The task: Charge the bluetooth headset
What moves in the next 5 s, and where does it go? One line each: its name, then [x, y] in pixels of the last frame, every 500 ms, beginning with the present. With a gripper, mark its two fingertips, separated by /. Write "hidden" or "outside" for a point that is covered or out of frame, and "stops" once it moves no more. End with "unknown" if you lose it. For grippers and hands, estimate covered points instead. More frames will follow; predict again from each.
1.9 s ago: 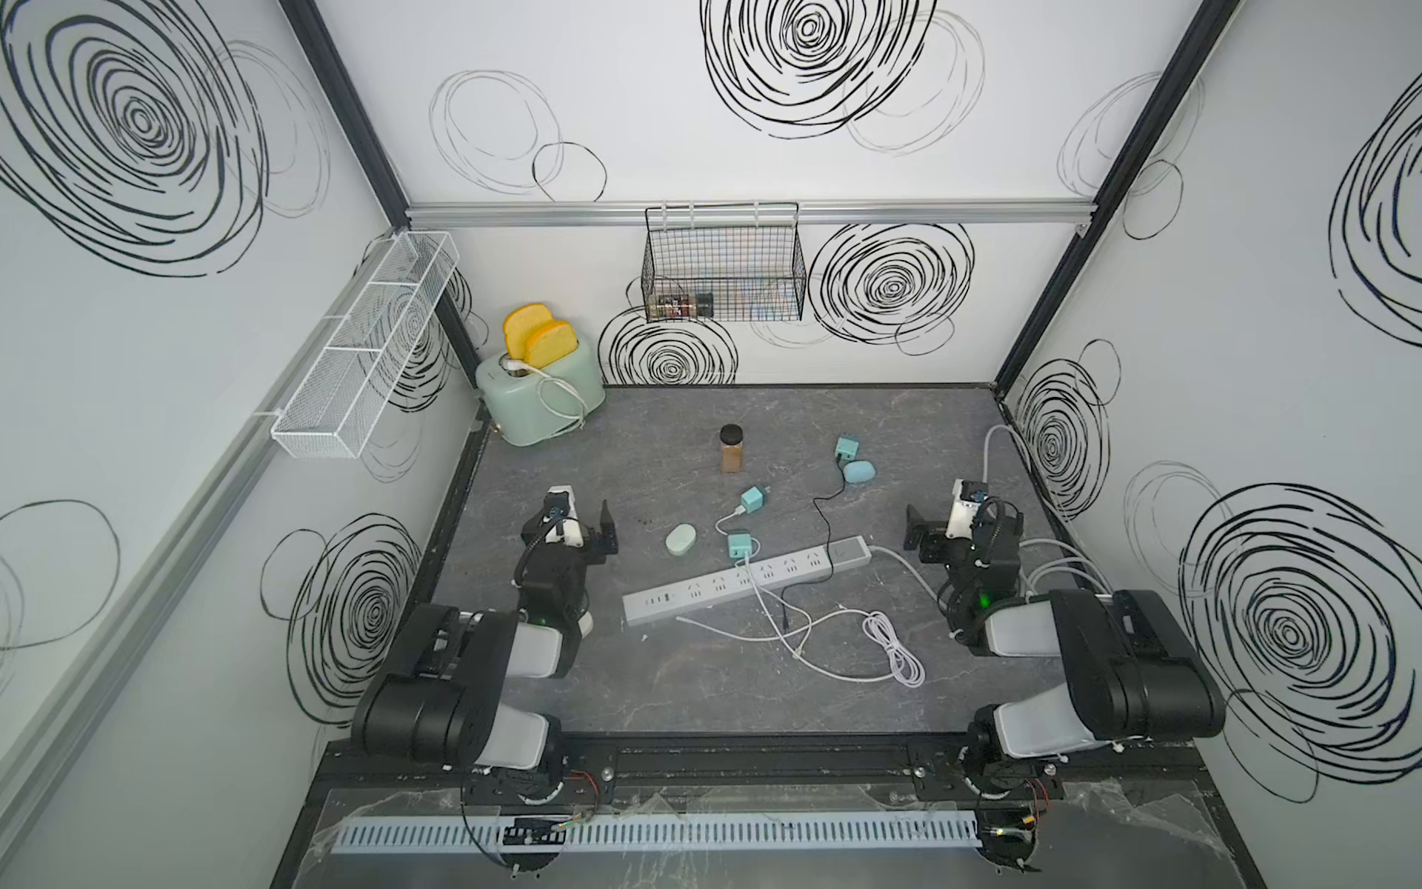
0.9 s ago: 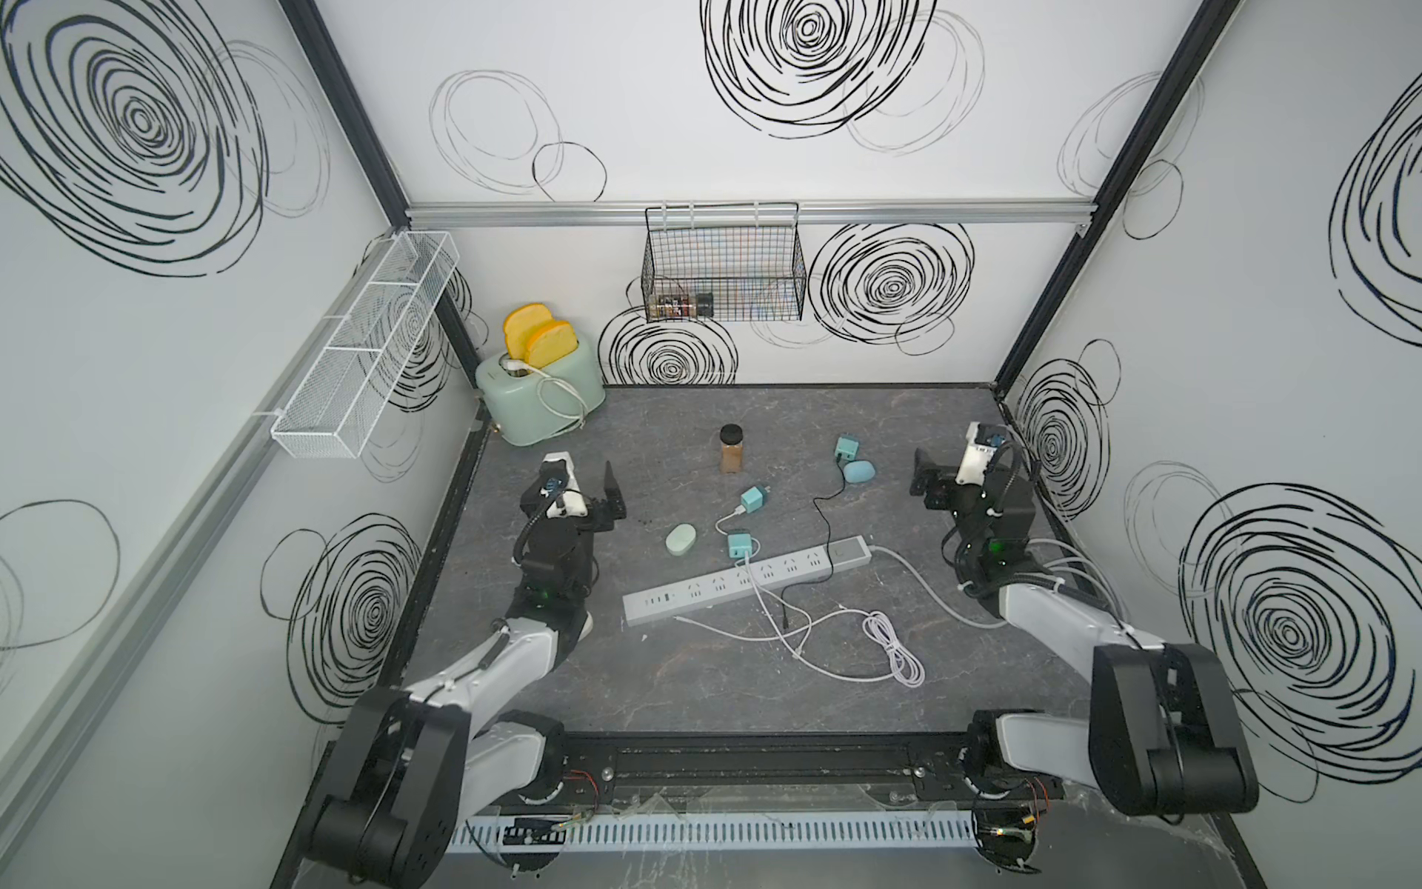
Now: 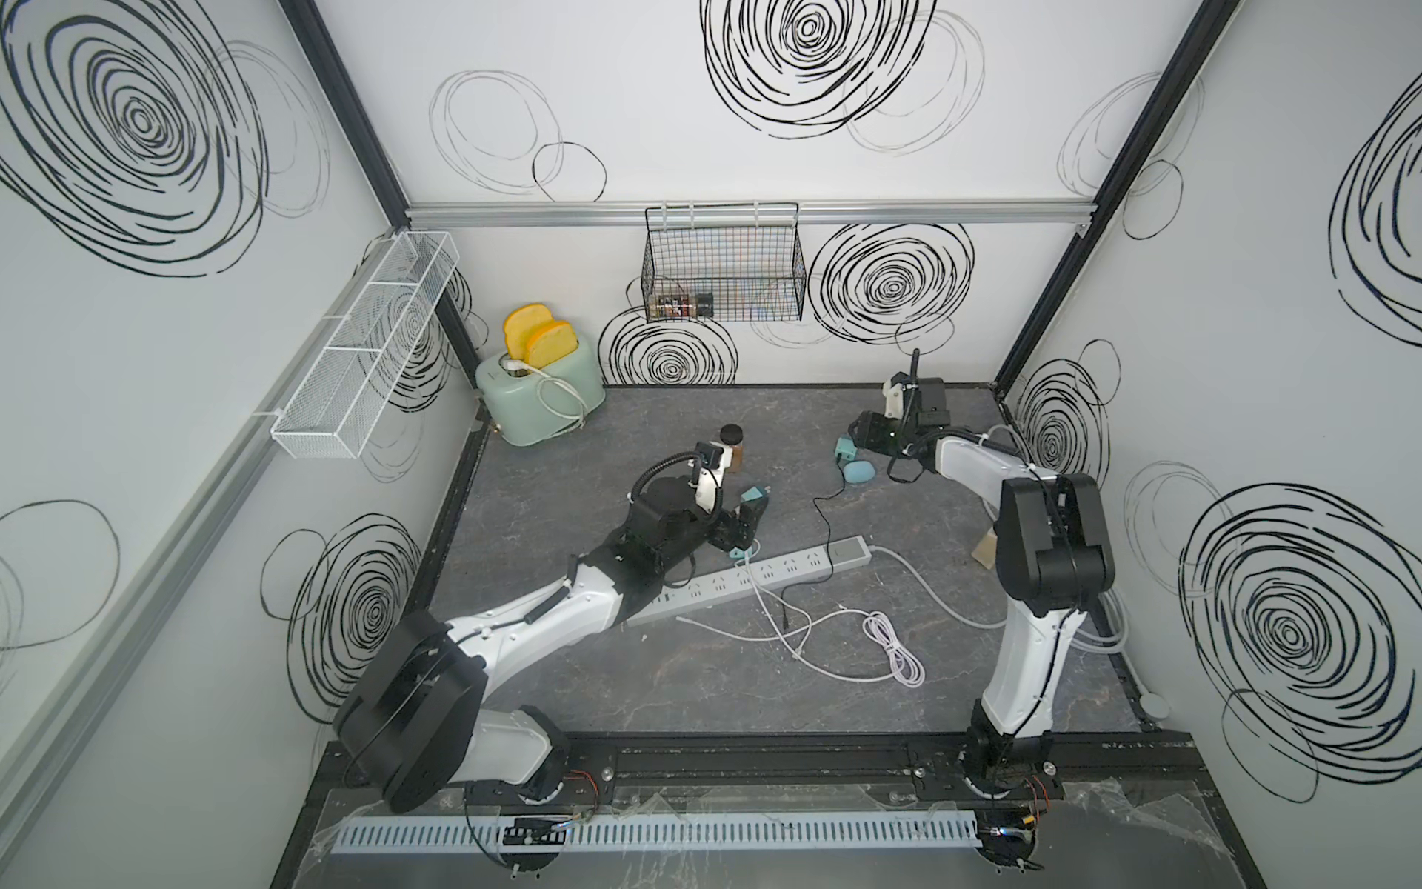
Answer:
teal charger with black cable: [847, 449] [847, 449] [847, 450] [844, 451] [837, 450] [828, 455] [819, 466] [816, 470] [812, 474] [804, 478] [800, 479]
thin black cable: [818, 547] [818, 547] [818, 547] [822, 549] [832, 556] [839, 563] stops
left gripper: [740, 489]/[767, 502] [753, 491]/[782, 502] [750, 488]/[778, 498] [751, 479]/[777, 485] [758, 459]/[780, 460] [773, 445]/[793, 446] [792, 446]/[810, 454] [801, 456]/[812, 467] [807, 465]/[811, 478] [798, 469]/[801, 481] [793, 471]/[795, 481]
right gripper: [851, 427]/[869, 422] [835, 433]/[855, 438] [835, 442]/[857, 448] [833, 446]/[854, 455] [826, 444]/[845, 460] [822, 446]/[829, 468] [821, 452]/[812, 478] [818, 455]/[810, 483] [819, 458]/[812, 485] [836, 459]/[829, 479] [839, 466]/[832, 481]

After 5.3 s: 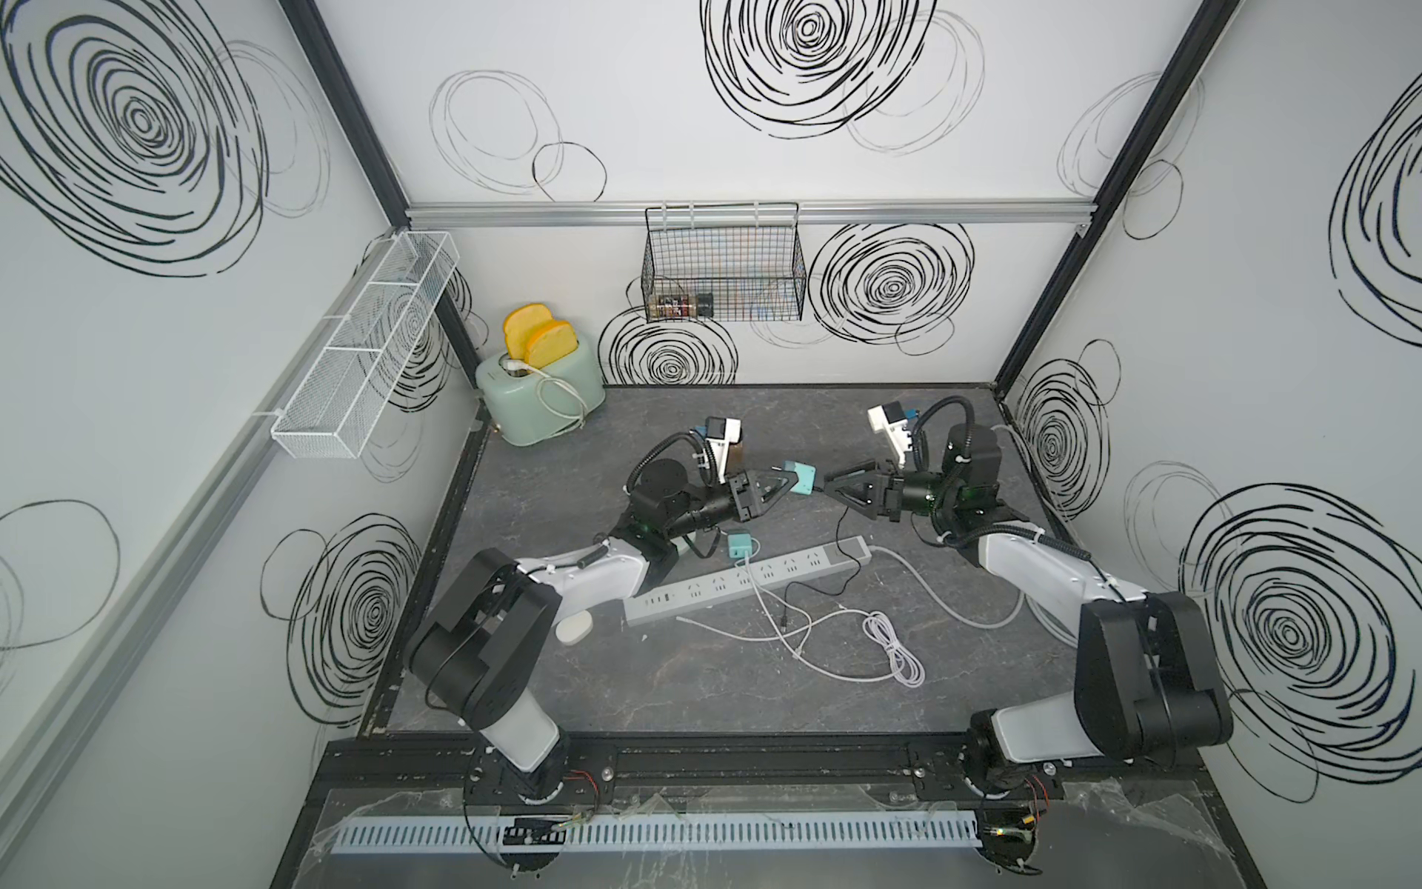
teal charger with black cable: [800, 478] [804, 480] [809, 482] [810, 481] [813, 473] [815, 462] [822, 487] hidden hidden [820, 553] [816, 553]
thin black cable: [831, 567] [833, 570] [835, 573] [835, 573] [836, 570] [838, 565] [842, 580] [842, 591] stops
left gripper: [793, 471]/[795, 480] [798, 473]/[800, 482] [802, 476]/[804, 485] [802, 476]/[804, 485] [780, 472]/[786, 481] [742, 467]/[755, 476] [713, 536]/[726, 545] [702, 565]/[711, 591] stops
right gripper: [829, 476]/[820, 489] [823, 477]/[816, 490] [820, 478]/[813, 491] [818, 476]/[812, 491] [820, 470]/[813, 485] [824, 460]/[815, 473] [831, 482]/[824, 500] [844, 538]/[840, 553] [840, 545]/[835, 558] [827, 551]/[824, 569] [821, 551]/[818, 571]

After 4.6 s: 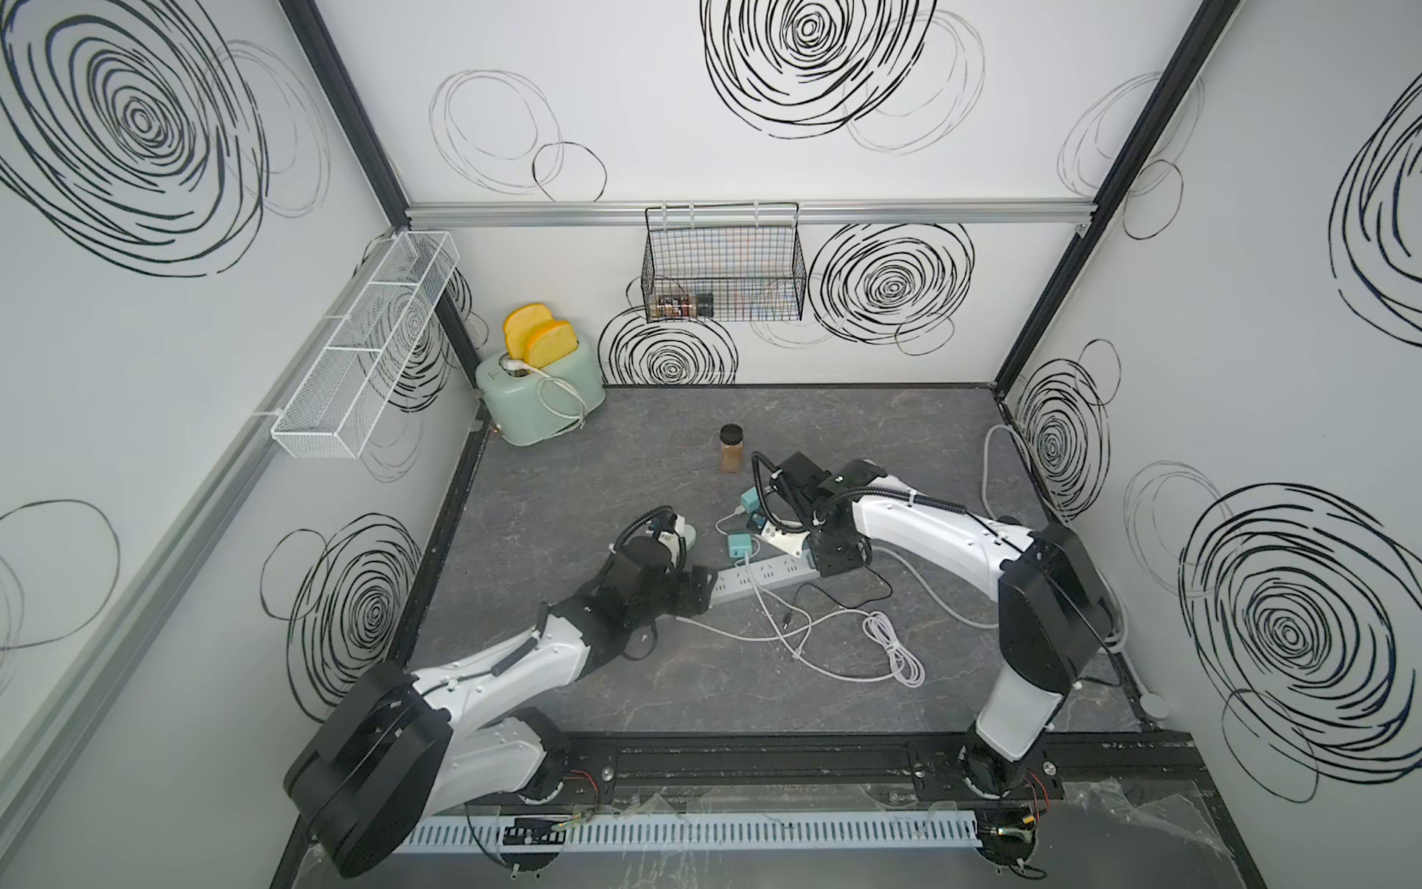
right gripper: [824, 551]/[820, 569] [820, 551]/[818, 571] [818, 551]/[816, 571] [815, 551]/[813, 570] [812, 551]/[808, 570] [811, 544]/[805, 562] [811, 531]/[802, 547] [770, 524]/[791, 555] [744, 533]/[760, 562] [739, 535]/[750, 561] [737, 534]/[747, 560]

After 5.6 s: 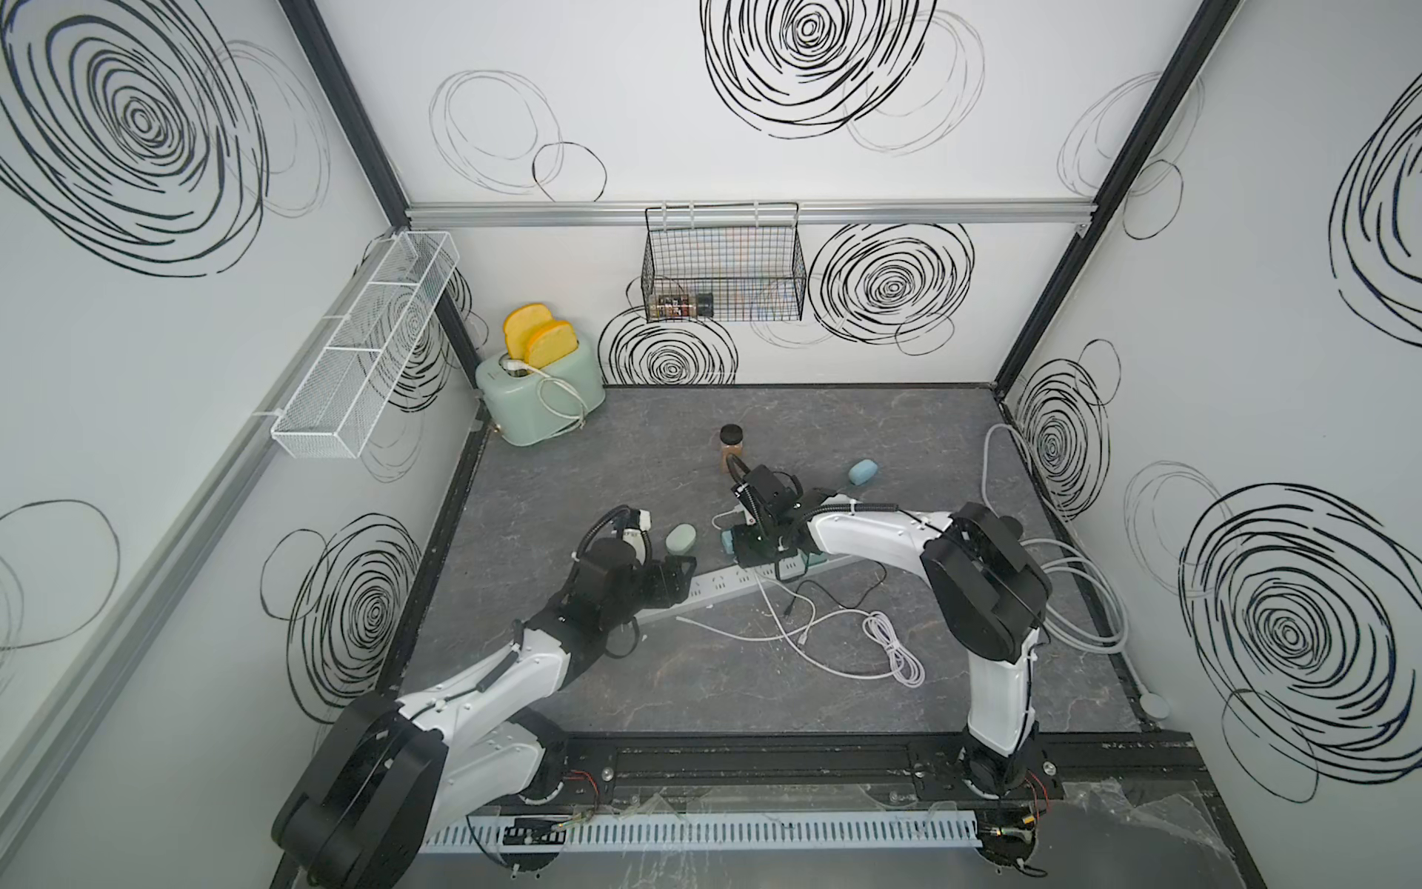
teal charger with white cable: [735, 542] [744, 527] [751, 517] [751, 526] [749, 529] [751, 517] [750, 515] [749, 512] [751, 508] stops
left gripper: [687, 562]/[689, 591] [699, 539]/[704, 557] [713, 517]/[720, 527] [731, 507]/[741, 521] [738, 516]/[745, 529] [740, 506]/[746, 517] [740, 505]/[745, 516] [740, 503]/[744, 514] stops
right gripper: [735, 533]/[742, 558] [750, 517]/[756, 542] [762, 506]/[766, 530] [759, 515]/[763, 537] [758, 517]/[759, 542] [758, 507]/[756, 539] [762, 509]/[758, 531] [766, 511]/[760, 524] [766, 508]/[760, 519] stops

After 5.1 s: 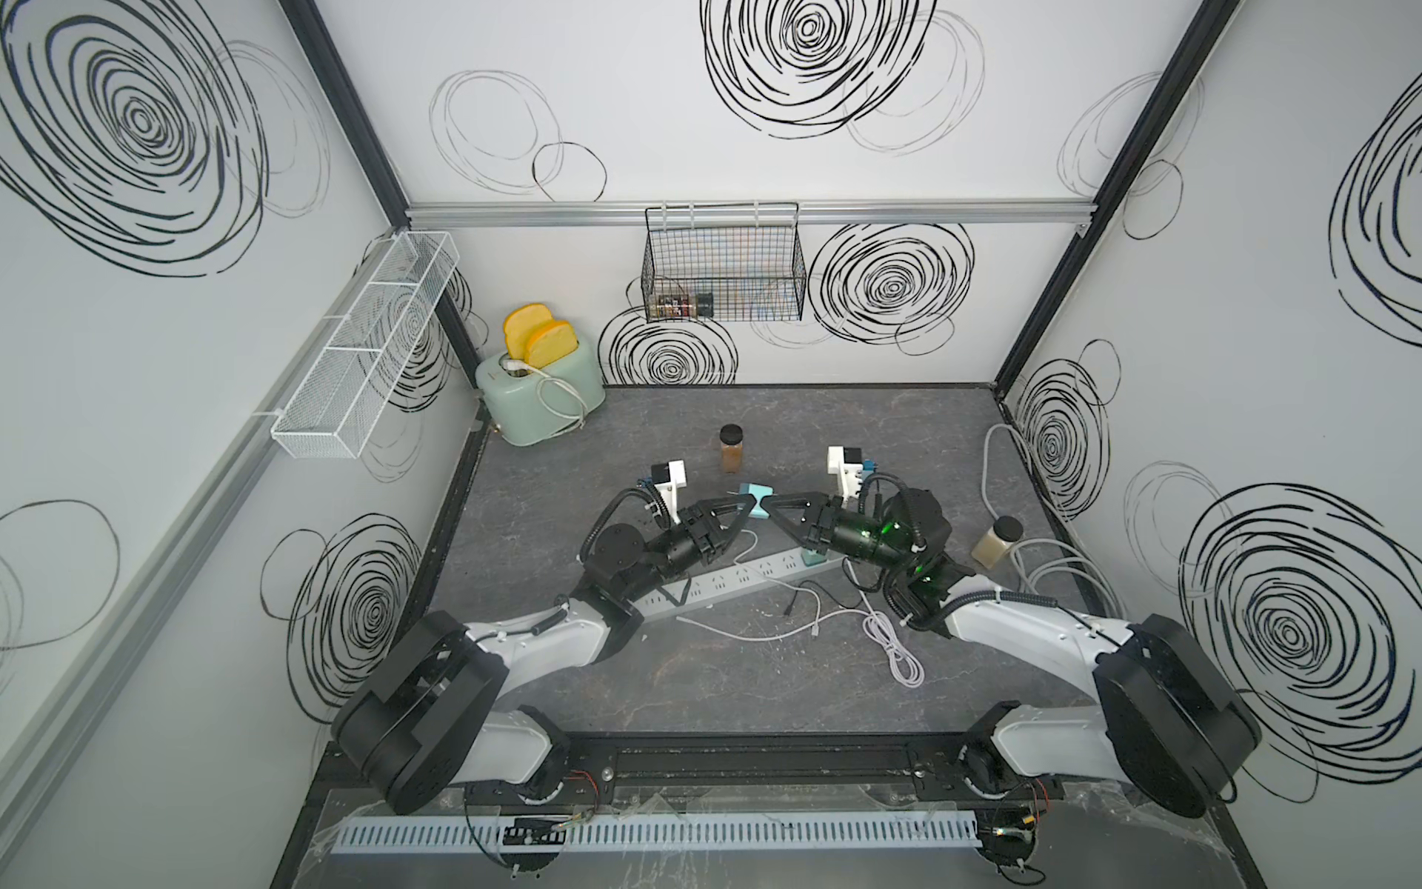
teal charger with white cable: [758, 500] [755, 505] [753, 510] [745, 523] [722, 557] [708, 569] [699, 583] stops
coiled white cable: [855, 629] [850, 617] [844, 605] [839, 595] [830, 596] [814, 603] [808, 607] stops
left gripper: [749, 496]/[753, 507] [718, 513]/[725, 527] [687, 531]/[696, 546] [658, 546]/[669, 565] [644, 552]/[655, 577] stops
right gripper: [764, 498]/[762, 509] [764, 502]/[760, 515] [763, 506]/[759, 520] [756, 518]/[753, 533] [733, 550]/[731, 567] [718, 562]/[719, 580] [708, 576]/[713, 594] stops

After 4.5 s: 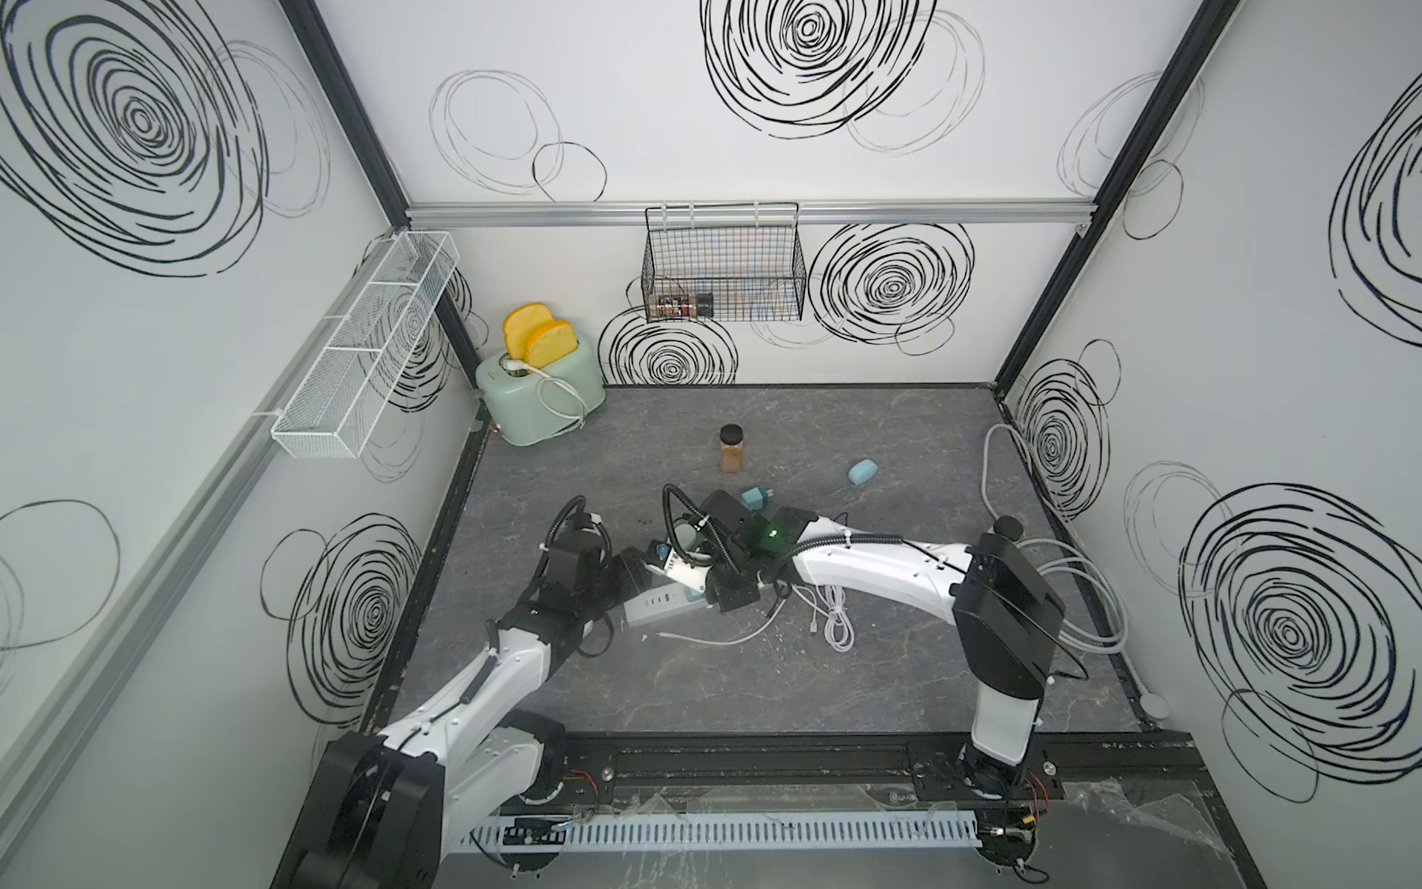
thin black cable: [824, 573] [824, 573] [824, 573] [824, 573] [827, 570] [831, 565] [831, 565] [831, 565] [831, 565] [831, 565] [842, 520]
left gripper: [642, 556]/[653, 580] [642, 556]/[653, 580] [638, 555]/[649, 580] [634, 545]/[646, 571] [637, 525]/[650, 550] [654, 504]/[667, 529] [678, 489]/[693, 509] [720, 518]/[738, 522] [747, 536]/[753, 551] [751, 538]/[758, 553] [753, 518]/[784, 536]
right gripper: [702, 580]/[709, 598] [700, 580]/[704, 600] [699, 579]/[703, 599] [708, 578]/[714, 603] [740, 552]/[753, 585] [796, 506]/[815, 538] [875, 536]/[882, 560] [858, 560]/[855, 576] [849, 562]/[847, 576] [851, 565]/[849, 573] [869, 493]/[869, 502]

